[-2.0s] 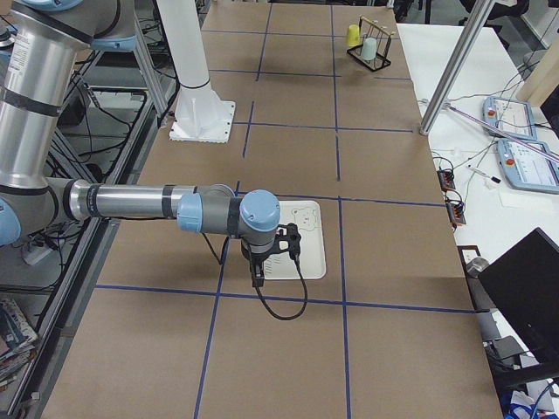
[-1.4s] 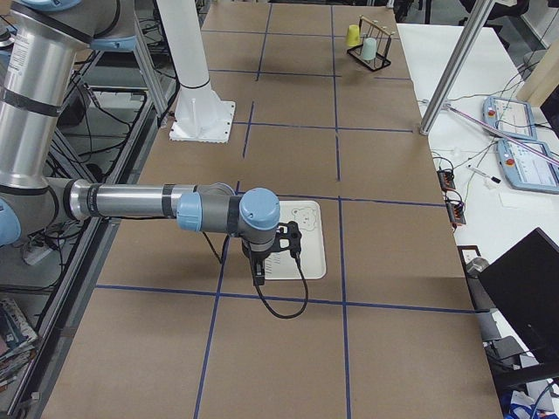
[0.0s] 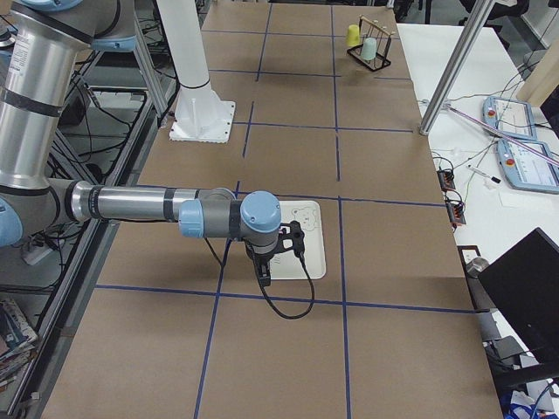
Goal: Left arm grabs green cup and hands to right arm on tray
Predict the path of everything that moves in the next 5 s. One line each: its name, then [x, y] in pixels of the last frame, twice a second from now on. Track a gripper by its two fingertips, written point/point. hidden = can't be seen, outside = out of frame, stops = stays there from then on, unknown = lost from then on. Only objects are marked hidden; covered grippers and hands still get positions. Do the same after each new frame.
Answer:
pale green cup: [369, 49] [369, 49] [369, 49] [369, 49] [369, 49] [369, 49] [369, 49] [369, 49] [368, 44] [368, 37] [368, 30]
robot's left gripper: outside/[305, 3] [319, 10]/[313, 16] [334, 26]/[326, 33] [349, 31]/[340, 39] [363, 33]/[354, 43] [368, 37]/[361, 48] [370, 41]/[363, 51] [369, 45]/[362, 55] [370, 47]/[364, 57] [370, 47]/[366, 54] [369, 31]/[365, 39]

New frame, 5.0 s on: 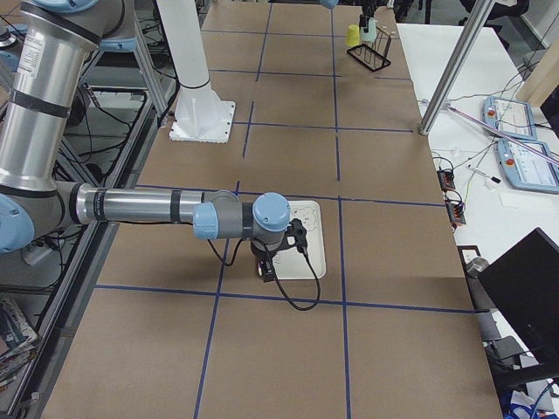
pale green cup: [368, 30] [357, 28] [346, 32] [332, 46] [317, 60] [311, 65] [307, 68] [304, 68] [301, 63] [295, 58] [289, 53]
robot's left gripper: [369, 29]/[364, 37] [361, 18]/[357, 26] [344, 31]/[343, 37] [325, 53]/[328, 55] [311, 66]/[317, 64] [309, 70]/[317, 65] [307, 73]/[318, 66] [294, 73]/[307, 67] [292, 62]/[307, 58] [290, 53]/[306, 50] [280, 53]/[296, 52]
robot's right gripper: [259, 248]/[265, 275] [264, 240]/[271, 268] [277, 217]/[285, 243] [293, 179]/[298, 204] [298, 145]/[300, 169] [297, 122]/[296, 145] [294, 98]/[291, 122] [295, 64]/[291, 87] [300, 48]/[297, 71] [301, 41]/[298, 64] [298, 39]/[296, 62]

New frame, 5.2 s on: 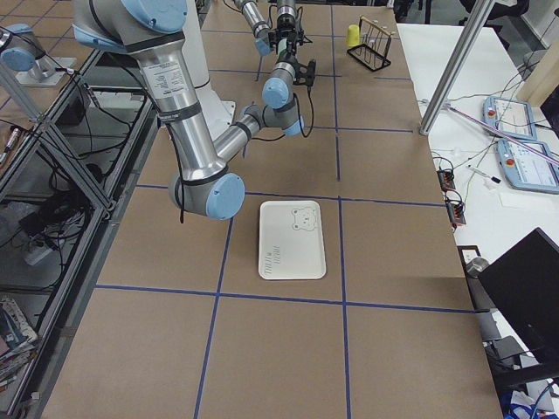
pale green cup: [286, 51] [283, 51] [281, 51] [280, 51] [280, 52] [284, 64] [289, 79] [299, 113] [310, 151] [320, 188] [317, 206]
robot's left gripper: [277, 55]/[293, 53] [274, 57]/[290, 56] [271, 58]/[287, 58] [271, 58]/[287, 58] [269, 57]/[289, 57] [268, 56]/[290, 55] [270, 57]/[292, 55] [272, 58]/[293, 54] [289, 59]/[307, 50] [305, 61]/[319, 52] [314, 62]/[325, 56]
robot's right gripper: [295, 39]/[293, 62] [289, 40]/[287, 62] [284, 42]/[283, 62] [283, 47]/[283, 54] [283, 50]/[283, 51] [283, 50]/[283, 51] [287, 69]/[287, 70] [307, 109]/[307, 110] [328, 149]/[328, 150] [326, 185]/[326, 186] [298, 208]/[298, 209]

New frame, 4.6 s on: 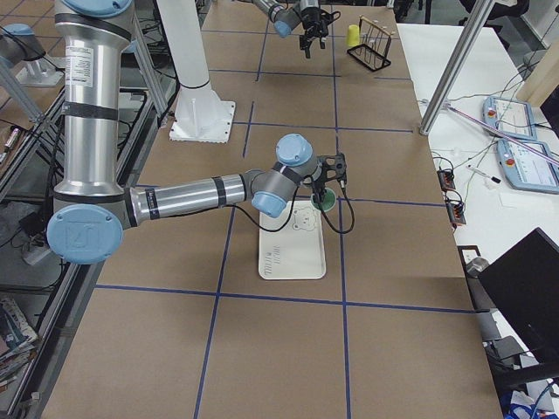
pale green cup: [323, 198] [315, 208] [307, 218] [299, 228] [297, 230] stops
robot's left gripper: [309, 61]/[322, 53] [315, 62]/[326, 57] [319, 61]/[329, 57] [319, 60]/[328, 57] [319, 60]/[328, 56] [319, 53]/[328, 51] [316, 36]/[318, 39] [314, 8]/[311, 16] outside outside outside
robot's right gripper: [320, 195]/[320, 196] [292, 213]/[292, 214] [291, 221]/[291, 221] [296, 220]/[296, 221] [295, 216]/[297, 223] [293, 190]/[299, 211] [299, 192]/[301, 218] [292, 219]/[294, 247] [285, 238]/[287, 266] [284, 246]/[286, 275] [279, 239]/[280, 267]

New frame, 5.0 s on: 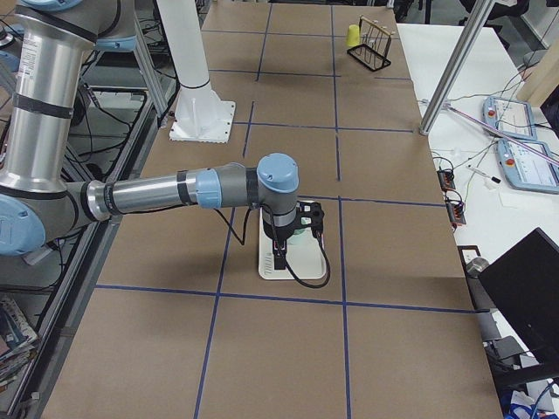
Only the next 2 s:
robot's right gripper: [279, 237]/[279, 265] [278, 228]/[278, 256] [278, 226]/[279, 253] [279, 221]/[282, 249] [280, 222]/[282, 250]

